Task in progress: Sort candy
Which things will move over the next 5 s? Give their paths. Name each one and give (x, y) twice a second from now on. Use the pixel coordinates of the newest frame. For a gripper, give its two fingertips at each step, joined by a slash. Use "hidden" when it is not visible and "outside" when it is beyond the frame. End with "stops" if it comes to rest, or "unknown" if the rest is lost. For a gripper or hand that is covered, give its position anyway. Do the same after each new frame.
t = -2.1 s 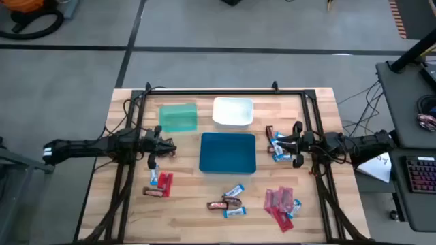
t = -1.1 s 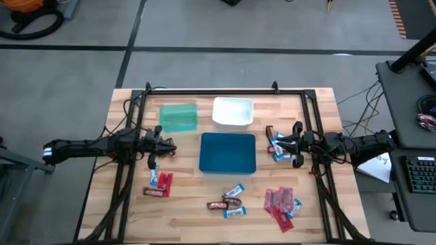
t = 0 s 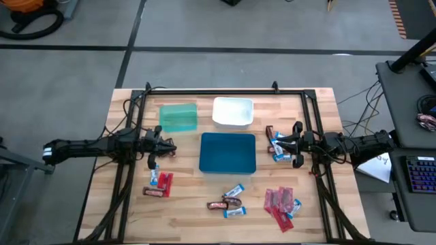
robot's left gripper: (177, 149)/(177, 149) (175, 140)/(175, 140) (177, 143)/(177, 143) (170, 148)/(170, 148) (168, 148)/(173, 150) (166, 145)/(172, 147) (168, 146)/(169, 147) (173, 140)/(173, 140) (164, 110)/(164, 110) (167, 113)/(168, 113) (169, 115)/(172, 117)

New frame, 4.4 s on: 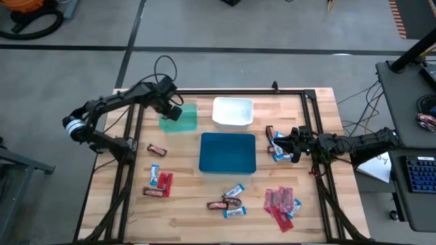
robot's left gripper: (167, 112)/(167, 112) (166, 114)/(169, 116) (190, 111)/(192, 114) (198, 128)/(199, 132) (202, 134)/(203, 138) (200, 136)/(200, 140) (198, 132)/(199, 136) stops
robot's right gripper: (273, 143)/(273, 141) (273, 143)/(273, 141) (273, 142)/(273, 141) (282, 139)/(284, 138) (284, 144)/(287, 143) (277, 151)/(285, 146) (275, 149)/(282, 145) (275, 149)/(278, 147) (275, 147)/(275, 147) (272, 141)/(272, 141) (270, 146)/(271, 144)

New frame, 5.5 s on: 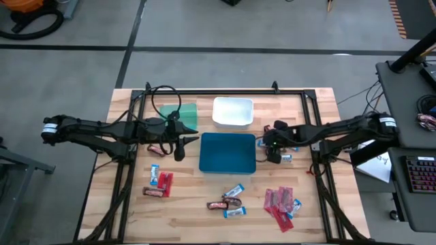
blue and white candy bar: (267, 145) (268, 144) (266, 143) (265, 139) (255, 135) (241, 141) (235, 146) stops
robot's left gripper: (198, 133)/(198, 137) (198, 133)/(199, 137) (198, 133)/(199, 137) (198, 133)/(199, 137) (198, 133)/(199, 137) (197, 132)/(197, 136) (195, 133)/(196, 137) (194, 135)/(194, 138) (178, 149)/(179, 152) (159, 155)/(160, 159) (158, 148)/(158, 156)
robot's right gripper: (266, 146)/(267, 138) (265, 146)/(267, 139) (266, 143)/(267, 141) (265, 140)/(266, 138) (255, 132)/(255, 131) (239, 141)/(240, 140) (235, 144)/(235, 142) (234, 143)/(235, 136) (239, 146)/(240, 137) (243, 152)/(243, 143) (250, 154)/(250, 145)

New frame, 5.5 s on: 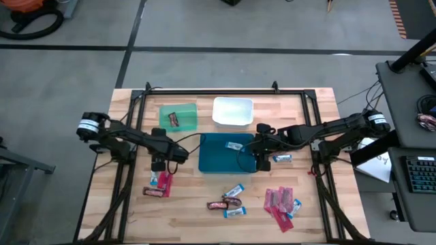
robot's left gripper: (157, 145)/(156, 152) (156, 147)/(155, 151) (158, 155)/(158, 155) (175, 131)/(175, 131) (183, 110)/(183, 110) (183, 114)/(183, 114) (183, 110)/(184, 114) (188, 112)/(189, 116) (202, 122)/(202, 126) (204, 124)/(205, 128) (205, 124)/(205, 128)
robot's right gripper: (250, 154)/(251, 145) (250, 154)/(251, 145) (250, 154)/(251, 145) (248, 153)/(249, 144) (252, 153)/(254, 144) (253, 154)/(255, 145) (254, 154)/(256, 145) (261, 156)/(265, 149) (271, 178)/(277, 172) (282, 197)/(289, 192) (283, 200)/(291, 195)

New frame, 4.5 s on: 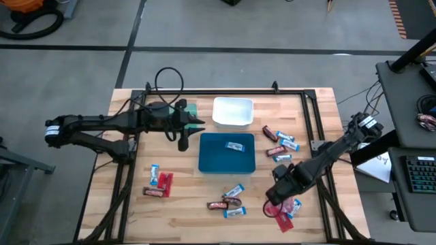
pink candy packet: (285, 199) (285, 199) (285, 199) (285, 199) hidden (272, 171) (255, 152) (245, 125) (239, 126) (238, 124) (239, 121)
robot's left gripper: (204, 124)/(205, 128) (205, 124)/(205, 128) (205, 124)/(205, 128) (205, 123)/(205, 128) (205, 124)/(205, 129) (204, 125)/(205, 129) (204, 128)/(204, 132) (200, 122)/(201, 126) (197, 114)/(198, 119) stops
robot's right gripper: (282, 197)/(289, 192) (283, 200)/(291, 195) (283, 200)/(289, 195) (284, 195)/(284, 195) (282, 185)/(282, 185) (271, 169)/(271, 169) (255, 148)/(255, 148) (247, 114)/(247, 114) (248, 106)/(248, 106) (245, 126)/(245, 126) (243, 136)/(243, 136)

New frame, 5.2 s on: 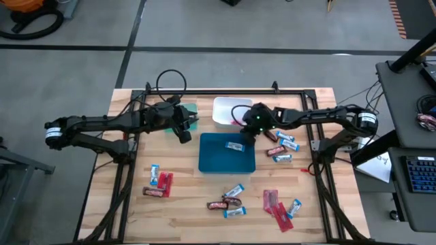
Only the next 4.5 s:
blue and white candy bar: (154, 174) (154, 174) (154, 174) (154, 174) (154, 174) (154, 174) (154, 175) (155, 174) hidden (205, 144)
robot's left gripper: (197, 114)/(198, 119) (196, 116)/(197, 120) (184, 146)/(185, 149) (157, 168)/(159, 170) (153, 165)/(158, 169) (151, 167)/(157, 172) (153, 168)/(158, 172) (157, 168)/(157, 168) (176, 158)/(176, 159) (204, 142)/(204, 142)
robot's right gripper: (240, 130)/(240, 130) (243, 127)/(243, 127) (253, 146)/(253, 146) (253, 152)/(253, 152) (253, 154)/(253, 154) (254, 158)/(254, 158) stops

